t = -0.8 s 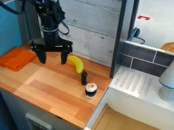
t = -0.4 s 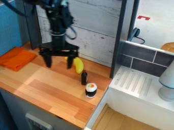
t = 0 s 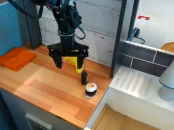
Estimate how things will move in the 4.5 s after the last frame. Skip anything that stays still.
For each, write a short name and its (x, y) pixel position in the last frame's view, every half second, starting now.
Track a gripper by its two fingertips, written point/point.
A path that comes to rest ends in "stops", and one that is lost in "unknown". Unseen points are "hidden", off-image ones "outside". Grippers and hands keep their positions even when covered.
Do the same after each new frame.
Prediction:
small dark bottle with red cap: (84, 78) (84, 78) (84, 78) (85, 78) (70, 52) (53, 44) (44, 51) (46, 55) stops
black robot gripper: (60, 68)/(79, 69) (70, 72)/(88, 73) (79, 76)/(92, 78) (80, 79)/(89, 80) (67, 55)/(74, 54) (50, 46)/(57, 45) (41, 53)/(48, 53) (42, 57)/(51, 56) (40, 59)/(54, 57) (39, 60)/(54, 58)

